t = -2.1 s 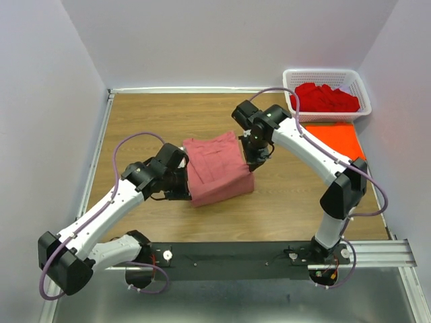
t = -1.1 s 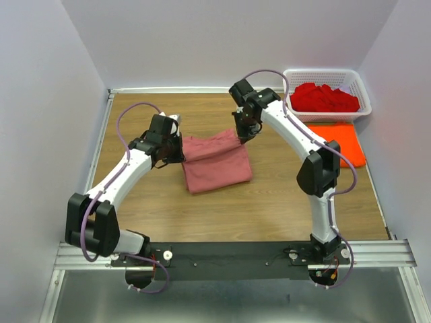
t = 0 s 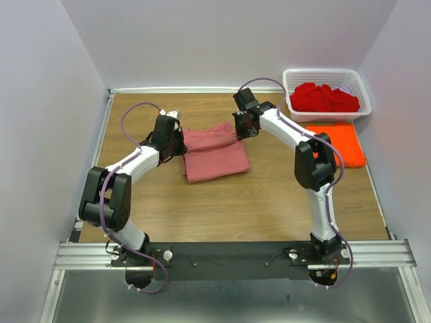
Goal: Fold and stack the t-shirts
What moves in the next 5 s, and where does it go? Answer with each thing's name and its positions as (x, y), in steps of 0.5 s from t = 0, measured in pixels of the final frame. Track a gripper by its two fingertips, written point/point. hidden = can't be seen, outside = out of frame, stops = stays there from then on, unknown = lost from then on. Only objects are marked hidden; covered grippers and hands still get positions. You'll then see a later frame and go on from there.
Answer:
pink t-shirt: (213, 153) (210, 148) (209, 147) (209, 147) (209, 145) (209, 145) (214, 148) (229, 160) (236, 168) stops
robot's left gripper: (185, 149)/(185, 149) (181, 146)/(181, 146) (166, 143)/(182, 138) (185, 146)/(189, 145) (179, 136)/(183, 135) (170, 119)/(184, 116) (179, 138)/(190, 136) (211, 184)/(221, 184) (203, 167)/(210, 165) (205, 163)/(210, 162) (209, 168)/(212, 167)
robot's right gripper: (240, 138)/(240, 138) (234, 133)/(235, 133) (228, 132)/(237, 130) (219, 137)/(224, 135) (216, 127)/(222, 126) (218, 127)/(227, 127) (223, 155)/(231, 156) (249, 144)/(259, 145) (226, 146)/(238, 145) (218, 164)/(227, 163) (216, 168)/(225, 167)

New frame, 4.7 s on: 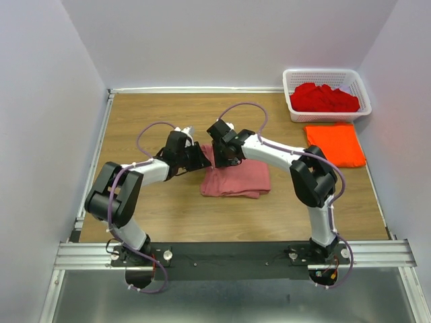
robot's left gripper: (207, 164)/(211, 163) (210, 168)/(212, 167) (212, 170)/(214, 170) (212, 163)/(213, 162) (217, 169)/(217, 169) (218, 170)/(218, 170) (218, 170)/(218, 170) (218, 170)/(218, 170) (215, 171)/(217, 170) (194, 170)/(204, 166) (205, 151)/(212, 149)
robot's right gripper: (217, 166)/(226, 165) (219, 170)/(225, 169) (223, 169)/(223, 169) (224, 168)/(224, 168) (223, 168)/(223, 168) (220, 168)/(220, 168) (215, 165)/(215, 165) (211, 167)/(211, 167) (210, 163)/(218, 161) (226, 162)/(236, 161) (229, 170)/(236, 169)

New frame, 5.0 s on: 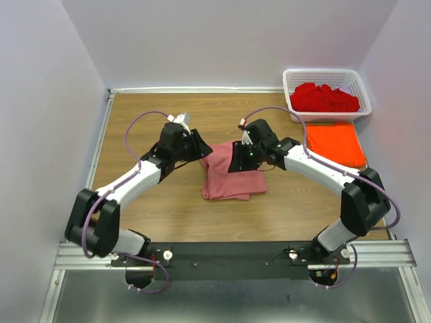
pink t-shirt: (233, 170) (233, 170) (233, 170) (231, 169) (229, 167) (228, 167) (228, 166) (217, 163) (205, 160) (207, 160) (210, 162)
robot's left gripper: (205, 151)/(212, 149) (201, 149)/(209, 147) (200, 152)/(207, 150) (205, 146)/(205, 146) (194, 140)/(208, 138) (193, 141)/(205, 140) (206, 188)/(208, 188) (182, 158)/(187, 157) (170, 136)/(186, 134) (197, 190)/(203, 190) (187, 188)/(196, 188)
robot's right gripper: (229, 170)/(236, 169) (216, 182)/(221, 181) (213, 189)/(218, 188) (210, 197)/(215, 195) (207, 195)/(213, 193) (234, 170)/(241, 170) (245, 186)/(250, 186) (209, 201)/(214, 200) (219, 162)/(223, 163) (232, 164)/(236, 165) (241, 175)/(244, 176)

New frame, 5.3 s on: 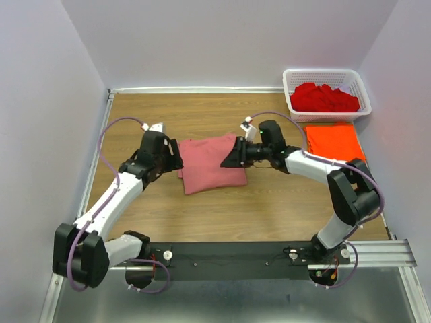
robot's left gripper: (166, 165)/(182, 162) (148, 164)/(168, 159) (147, 160)/(167, 154) (151, 158)/(172, 154) (202, 159)/(221, 167) (244, 169)/(254, 179) (242, 180)/(249, 189) (243, 183)/(243, 183) (243, 178)/(243, 178) (243, 180)/(243, 180) (239, 173)/(251, 183)
robot's right gripper: (220, 165)/(224, 166) (205, 182)/(208, 184) (198, 140)/(202, 141) (201, 145)/(206, 147) (253, 122)/(265, 128) (277, 145)/(292, 155) (276, 153)/(291, 163) (270, 155)/(284, 166) (258, 154)/(267, 168) (232, 159)/(238, 169) (235, 169)/(235, 169)

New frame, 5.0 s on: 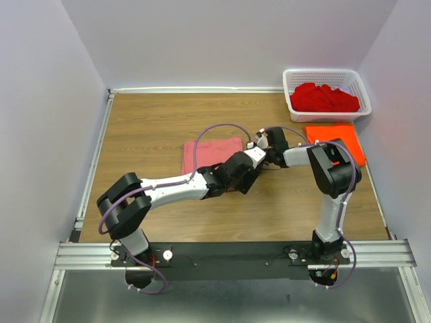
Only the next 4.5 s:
pink t-shirt: (214, 165) (235, 164) (274, 160) (300, 147) (312, 143) (321, 144) (330, 145) (335, 147) stops
robot's left gripper: (239, 173)/(251, 183) (198, 138)/(220, 145) (161, 147)/(183, 149) (157, 143)/(180, 144) (158, 142)/(181, 143) (159, 143)/(182, 143) (160, 144)/(183, 145) (160, 144)/(183, 145) (160, 144)/(183, 144) (142, 138)/(167, 135)
robot's right gripper: (235, 169)/(235, 169) (255, 162)/(255, 162) (297, 153)/(297, 153) (320, 137)/(320, 137) (334, 131)/(334, 131) (347, 136)/(347, 136) (355, 144)/(355, 144) (364, 144)/(377, 148) (373, 134)/(394, 144) (387, 126)/(410, 148)

